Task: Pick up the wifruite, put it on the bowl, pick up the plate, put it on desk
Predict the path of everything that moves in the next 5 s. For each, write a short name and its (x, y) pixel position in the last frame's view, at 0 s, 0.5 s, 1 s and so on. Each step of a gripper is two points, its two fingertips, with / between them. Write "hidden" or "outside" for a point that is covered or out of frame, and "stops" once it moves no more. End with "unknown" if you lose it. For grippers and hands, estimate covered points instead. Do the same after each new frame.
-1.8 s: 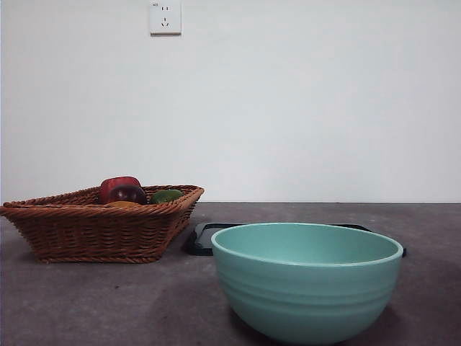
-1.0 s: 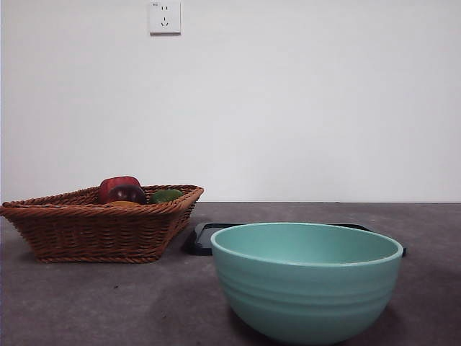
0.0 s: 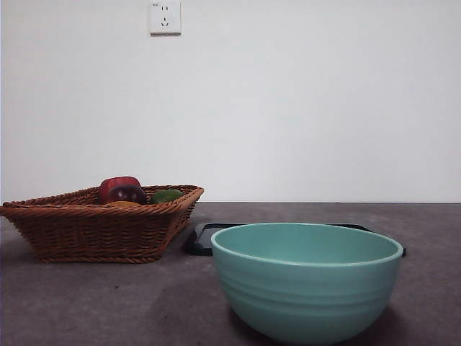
orange-brown kiwi fruit: (120, 220) (120, 220) (120, 220) (120, 220) (120, 220) (120, 220) (120, 220) (120, 220) (120, 220) (120, 220) (115, 196)
left gripper: outside outside outside outside outside outside outside (16, 98)/(89, 61) (60, 159)/(128, 144) (84, 215)/(145, 212) (89, 204)/(139, 205)

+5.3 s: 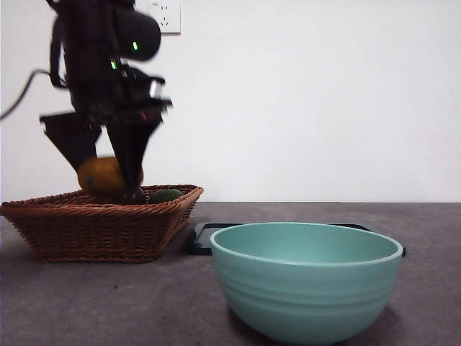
orange-brown kiwi fruit: (110, 177) (84, 8) (191, 50) (282, 141) (292, 230) (295, 271) (299, 281) stops
left gripper: (91, 187)/(134, 190) (70, 34)/(118, 12) (169, 76)/(233, 55) (253, 170)/(331, 158) (263, 249)/(340, 256) (261, 283)/(352, 289) (248, 184)/(363, 159) (237, 68)/(356, 9) outside outside outside

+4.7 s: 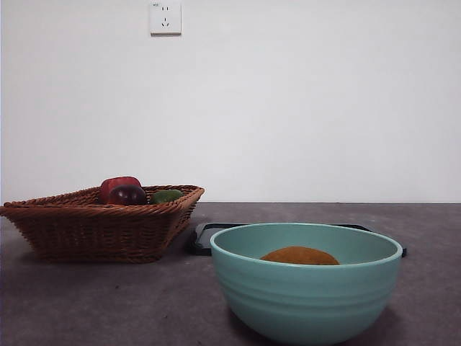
orange-brown kiwi fruit: (299, 281) (299, 281) (299, 281) (299, 281) (299, 281) (297, 272) (285, 221) (279, 201) (282, 217) hidden hidden
teal bowl: (307, 281) (307, 281) (307, 281) (307, 281) (307, 281) (304, 272) (287, 219) (279, 199) (280, 217) stops
right gripper: outside outside (395, 14)/(453, 91) (376, 154)/(449, 191) (354, 231)/(428, 249) (362, 264)/(386, 269) (333, 210)/(347, 213) (315, 189)/(322, 190) (309, 203)/(333, 205) (344, 120)/(396, 114) (397, 17)/(457, 0)

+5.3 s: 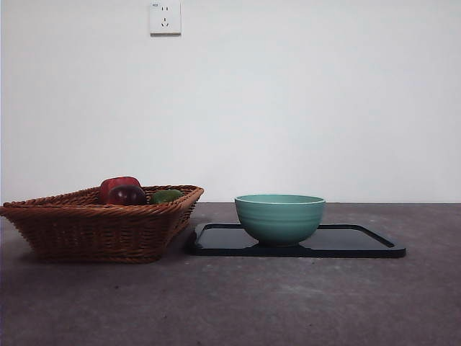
orange-brown kiwi fruit: hidden hidden hidden hidden hidden hidden hidden (277, 218) hidden (264, 181) (211, 77)
left gripper: outside outside outside outside (218, 116)/(300, 98) (251, 157)/(312, 158) (254, 198)/(308, 206) (259, 214)/(302, 220) (264, 215)/(294, 219) (252, 179)/(284, 182) (230, 120)/(265, 121)

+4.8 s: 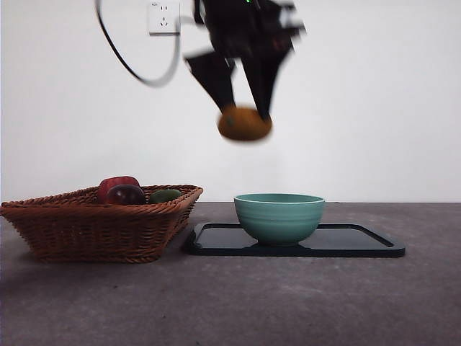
orange-brown kiwi fruit: (245, 124) (153, 0) (65, 16) (111, 122) (115, 207) (113, 215) (116, 219) stops
left gripper: (230, 120)/(265, 121) outside (20, 7)/(79, 6) (90, 116)/(138, 116) (98, 201)/(139, 205) (84, 211)/(150, 218) (65, 87)/(136, 85) outside outside outside outside

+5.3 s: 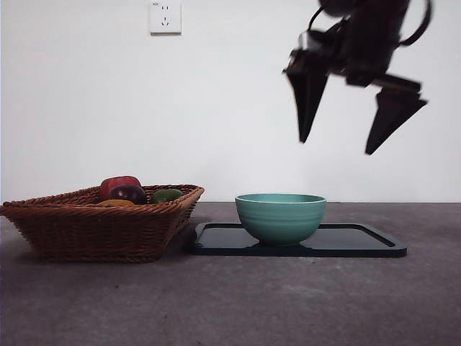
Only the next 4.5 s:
teal bowl: (279, 219) (279, 219) (303, 179) (328, 136) (317, 190) (304, 244) (302, 266) (303, 273) stops
right gripper: (303, 142)/(368, 154) (292, 207)/(346, 213) (328, 169)/(359, 172) (367, 124)/(376, 124) (359, 177)/(368, 178) (349, 231)/(358, 230) (343, 244)/(358, 241) outside outside outside

